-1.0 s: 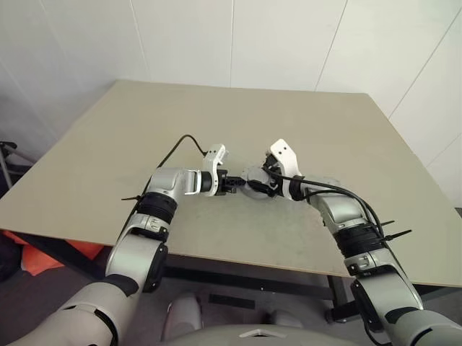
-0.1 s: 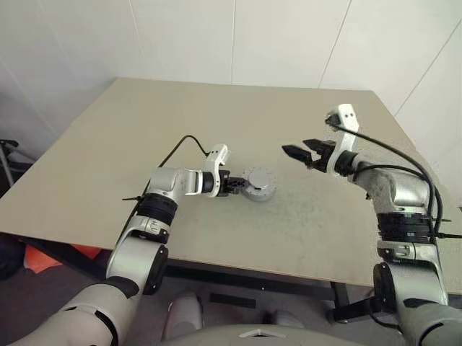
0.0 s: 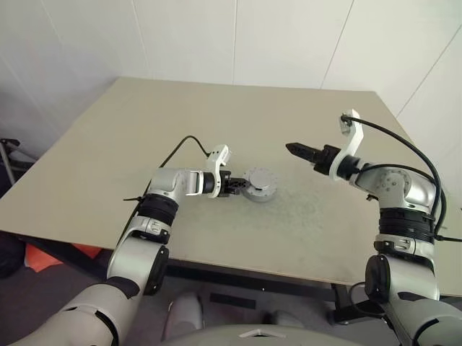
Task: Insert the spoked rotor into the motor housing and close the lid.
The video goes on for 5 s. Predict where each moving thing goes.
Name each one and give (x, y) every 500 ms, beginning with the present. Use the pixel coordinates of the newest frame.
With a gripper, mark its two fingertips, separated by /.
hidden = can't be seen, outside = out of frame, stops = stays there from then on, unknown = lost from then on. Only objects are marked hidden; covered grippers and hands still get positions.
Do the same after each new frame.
round grey motor housing with lid: (259, 185) (257, 185) (248, 181) (243, 176) (238, 171) (235, 166) (232, 160) (236, 156) (232, 137) (227, 131) (219, 133)
left gripper: (250, 184)/(247, 189) (248, 183)/(245, 188) (240, 180)/(237, 185) (235, 177)/(232, 183) (234, 176)/(231, 181) (227, 167)/(223, 172) (212, 150)/(209, 155) (193, 142)/(191, 147) (195, 143)/(192, 149) (197, 141)/(198, 154) (200, 135)/(204, 150)
right gripper: (286, 145)/(295, 146) (274, 175)/(283, 187) (255, 173)/(264, 189) (243, 168)/(252, 183) (234, 165)/(245, 179) (235, 162)/(243, 173) (237, 155)/(243, 167) (243, 150)/(247, 163) (240, 131)/(243, 145) (236, 124)/(240, 140) (227, 125)/(231, 141)

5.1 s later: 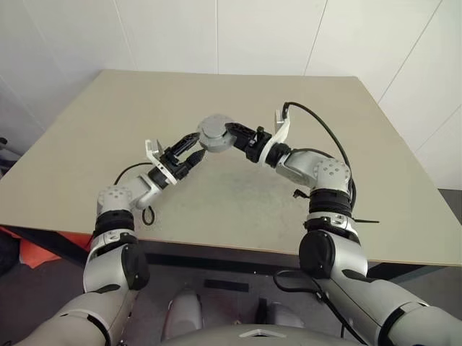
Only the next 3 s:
round grey motor housing with lid: (217, 133) (217, 136) (214, 138) (211, 140) (195, 144) (172, 150) (150, 156)
left gripper: (201, 133)/(205, 149) (212, 123)/(212, 146) (210, 127)/(209, 147) (207, 131)/(205, 148) (183, 133)/(182, 147) (138, 135)/(139, 144) (93, 137)/(97, 141)
right gripper: (224, 125)/(229, 141) (224, 128)/(228, 143) (227, 127)/(234, 143) (230, 127)/(240, 142) (236, 131)/(246, 142) (234, 134)/(242, 142) (232, 138)/(238, 143)

